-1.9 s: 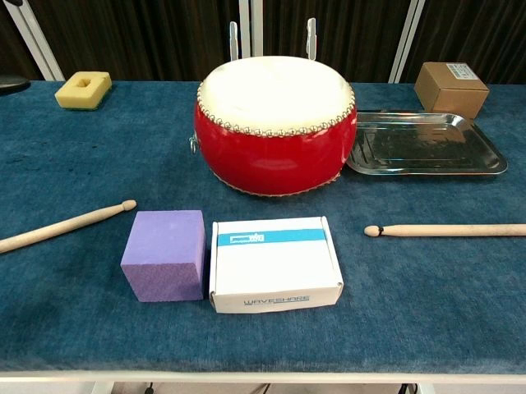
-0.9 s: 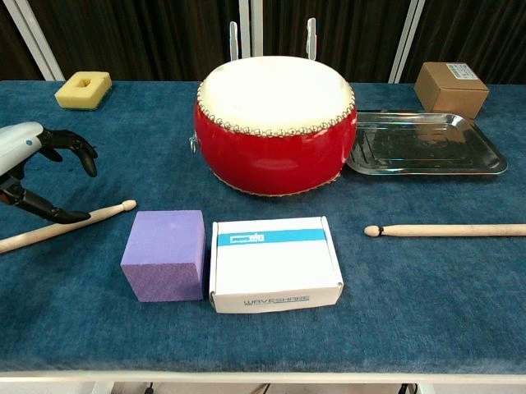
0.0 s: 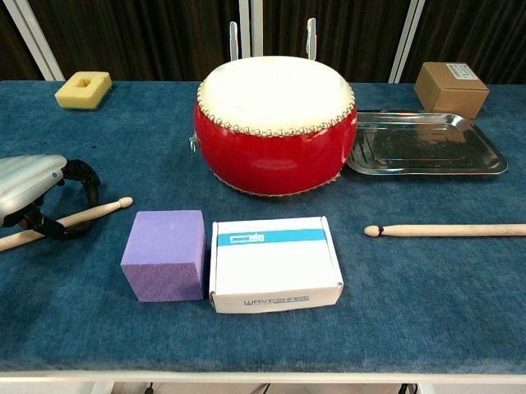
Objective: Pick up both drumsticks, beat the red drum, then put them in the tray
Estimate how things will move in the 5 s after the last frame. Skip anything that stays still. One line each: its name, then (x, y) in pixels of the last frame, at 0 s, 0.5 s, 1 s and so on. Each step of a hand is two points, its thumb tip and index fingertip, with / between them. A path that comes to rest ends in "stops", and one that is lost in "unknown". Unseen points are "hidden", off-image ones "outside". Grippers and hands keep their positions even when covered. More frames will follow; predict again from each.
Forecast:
plain wooden drumstick: (52, 227) (46, 213) (36, 158) (2, 127) hidden hidden hidden hidden hidden hidden (0, 105)
left robot hand: (90, 225)/(93, 207) (84, 219)/(92, 203) (66, 145)/(73, 148) (11, 103)/(30, 115) outside outside outside outside outside outside outside

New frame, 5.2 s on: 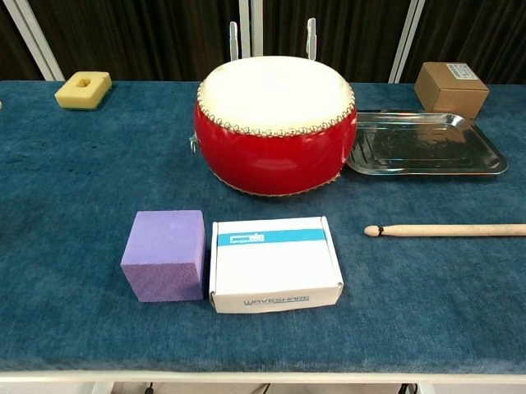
plain wooden drumstick: (0, 105) (2, 112) (3, 112) (4, 114) (3, 111) (3, 115) (3, 120) (2, 126) (2, 130) (2, 124) (19, 96)
wooden drumstick with black ring: (452, 231) (452, 231) (450, 226) (455, 225) (468, 194) (484, 150) (486, 163) (486, 166) (487, 156) (482, 151) (475, 136)
right robot hand: outside (477, 222)/(452, 194) (422, 236)/(408, 218) (424, 234)/(411, 219) (443, 190)/(428, 174) (500, 119)/(485, 110) (512, 103)/(496, 93) (481, 134)/(470, 119) (431, 202)/(441, 174) (429, 209)/(431, 187) (466, 174)/(458, 152)

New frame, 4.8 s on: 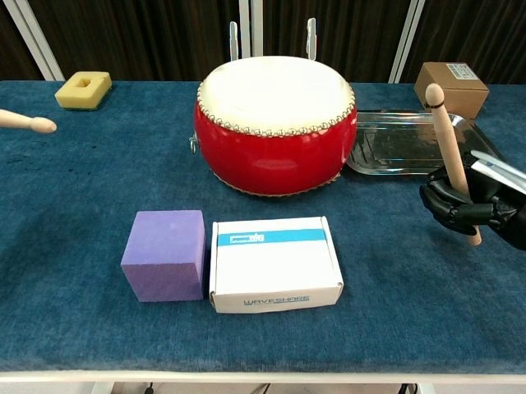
plain wooden drumstick: (4, 118) (52, 69) (138, 48) (171, 64) (168, 43) (171, 72) (164, 41) (161, 31) (169, 66) (126, 15) (79, 0)
wooden drumstick with black ring: (455, 166) (483, 96) (424, 40) (362, 52) (366, 57) (356, 35) (360, 63) (361, 65) (364, 41) (387, 38) (457, 63)
left robot hand: outside (38, 88)/(32, 73) (130, 75)/(123, 59) (161, 87)/(156, 73) (157, 69)/(152, 54) (159, 96)/(153, 83) (153, 66)/(147, 51) (151, 57)/(145, 41) (158, 88)/(151, 74) (112, 36)/(106, 22) (66, 29)/(60, 13)
right robot hand: (452, 213)/(436, 185) (477, 123)/(475, 108) (457, 62)/(448, 48) (390, 71)/(379, 56) (394, 76)/(385, 62) (385, 58)/(374, 41) (388, 85)/(376, 70) (391, 89)/(379, 73) (394, 65)/(383, 48) (416, 64)/(404, 46) (485, 87)/(473, 74)

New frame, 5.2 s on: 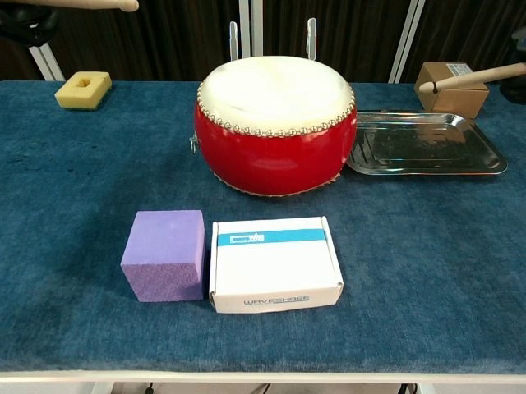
plain wooden drumstick: (62, 0) (55, 0) (51, 0) (90, 16) (159, 24) (188, 26) (203, 27) (211, 28) (216, 28) stops
wooden drumstick with black ring: (489, 75) (461, 121) (448, 153) stops
left robot hand: (49, 33)/(43, 16) (42, 32)/(36, 15) (38, 33)/(31, 16) (85, 48)/(77, 31) (147, 55)/(142, 38) (173, 57)/(169, 39) (184, 58)/(180, 39) (190, 59)/(187, 40) (194, 61)/(191, 40) (196, 62)/(194, 40) (198, 69)/(192, 51)
right robot hand: (518, 98)/(505, 88) (478, 137)/(466, 114) (448, 158)/(436, 117) (461, 112)/(450, 80) (394, 57)/(390, 35) (297, 45)/(302, 31) (260, 38)/(259, 23) (244, 43)/(257, 26) (238, 42)/(252, 27) (232, 39)/(247, 25) (234, 39)/(249, 25)

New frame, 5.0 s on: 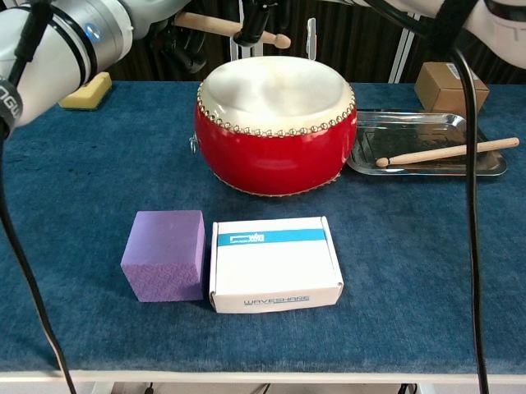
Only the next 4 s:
plain wooden drumstick: (219, 26) (225, 23) (251, 18) (355, 22) (478, 72) (462, 121) (442, 126) (444, 143) (443, 142)
left robot hand: (198, 69)/(192, 51) (194, 81)/(181, 48) (173, 75)/(159, 39) (115, 49)/(102, 10) (55, 36)/(42, 0) (35, 38)/(21, 0) outside outside outside
right robot hand: (234, 39)/(249, 25) (244, 34)/(258, 21) (281, 29)/(296, 16) (368, 22)/(385, 8) outside (515, 120)/(505, 106) (494, 113)/(481, 95) (503, 107)/(480, 55) outside

